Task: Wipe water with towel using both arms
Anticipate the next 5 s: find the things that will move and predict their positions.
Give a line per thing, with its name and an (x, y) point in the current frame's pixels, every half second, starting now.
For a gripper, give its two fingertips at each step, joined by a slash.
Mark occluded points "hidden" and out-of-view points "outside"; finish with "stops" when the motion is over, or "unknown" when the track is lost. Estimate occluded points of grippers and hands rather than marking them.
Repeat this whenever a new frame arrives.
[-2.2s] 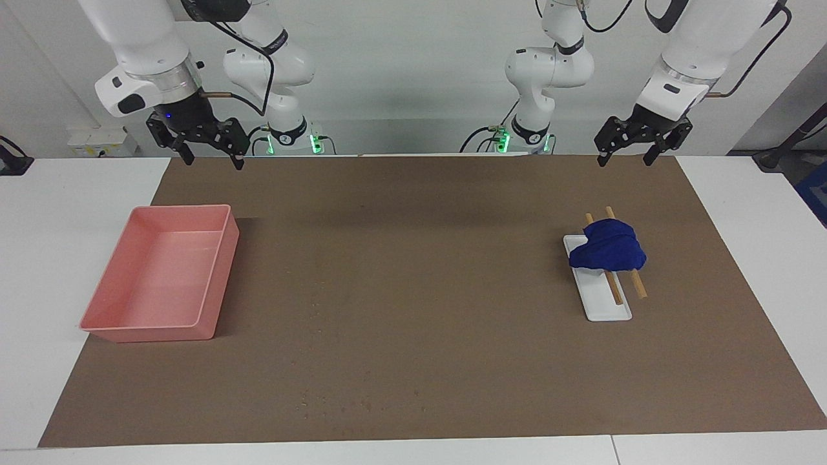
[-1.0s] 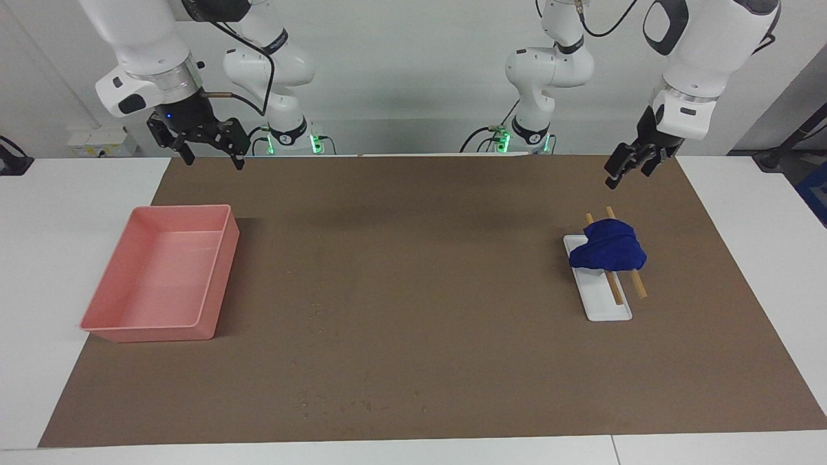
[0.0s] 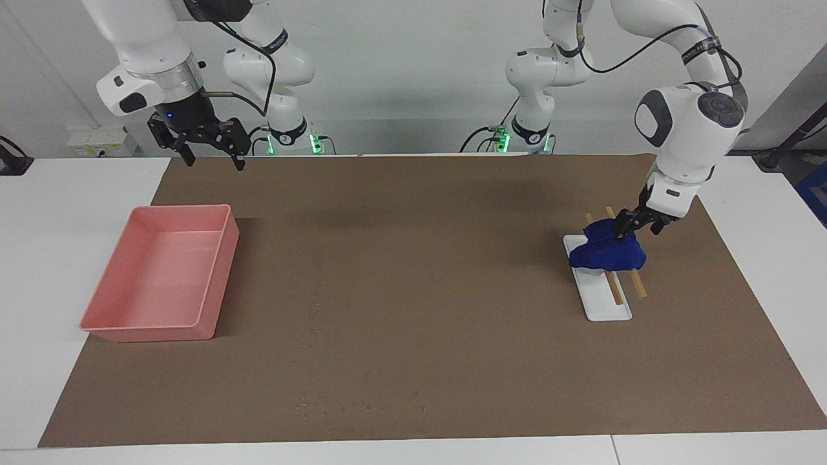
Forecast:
blue towel: (609, 247) (609, 246) (611, 244) (613, 237) (596, 223) (543, 207) (500, 204) (459, 191) (443, 185) stops
left gripper: (190, 165)/(240, 171) (190, 166)/(241, 171) (191, 167)/(242, 171) (196, 166)/(246, 171) (225, 162)/(272, 171) (303, 164)/(333, 171) (379, 177)/(386, 178) (414, 186)/(422, 184) (428, 190)/(435, 187) (432, 191)/(440, 187) (436, 191)/(444, 187)
right gripper: (619, 236)/(656, 232) (613, 238)/(640, 235) (619, 232)/(627, 232) (622, 219)/(629, 221) (599, 202)/(606, 204) (545, 187)/(552, 189) (505, 180)/(513, 181) (462, 160)/(469, 161) (444, 152)/(452, 154) stops

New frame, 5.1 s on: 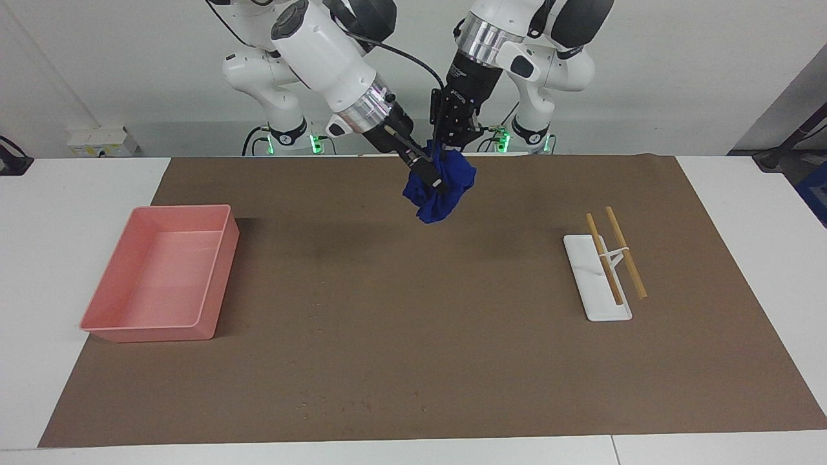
blue towel: (439, 183) (438, 187) (418, 197) (361, 246) (303, 321) (299, 334) (304, 323) (306, 285) (308, 240) (301, 216) (304, 218)
left gripper: (437, 191)/(445, 187) (432, 187)/(439, 183) (413, 198)/(420, 194) (357, 248)/(364, 244) (298, 322)/(306, 318) (293, 332)/(301, 328) (297, 316)/(305, 313) (298, 277)/(305, 273) (297, 234)/(303, 230) (291, 212)/(296, 208) (297, 213)/(303, 209)
right gripper: (439, 152)/(447, 154) (439, 152)/(447, 154) (462, 154)/(480, 173) (538, 162)/(555, 194) (622, 165)/(624, 193) (638, 173)/(654, 178) (637, 180)/(673, 165) (631, 172)/(675, 164) (629, 175)/(672, 166) stops

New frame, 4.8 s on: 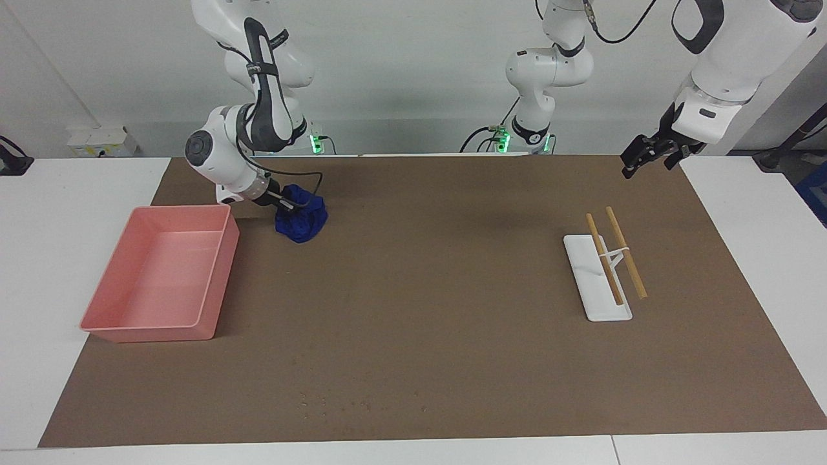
blue towel: (301, 214) (309, 224) (254, 203) (185, 212) (169, 238) (192, 248) (198, 251) stops
left gripper: (291, 211)/(296, 207) (309, 219)/(316, 214) (249, 196)/(256, 190) (181, 204)/(189, 199) (167, 227)/(176, 221) (185, 237)/(196, 228) (173, 225)/(203, 221) (169, 198)/(217, 204) (205, 176)/(253, 184) (203, 173)/(253, 179) (203, 165)/(253, 172)
right gripper: (627, 177)/(669, 168) (628, 181)/(670, 172) (613, 181)/(658, 174) (607, 177)/(653, 172) stops

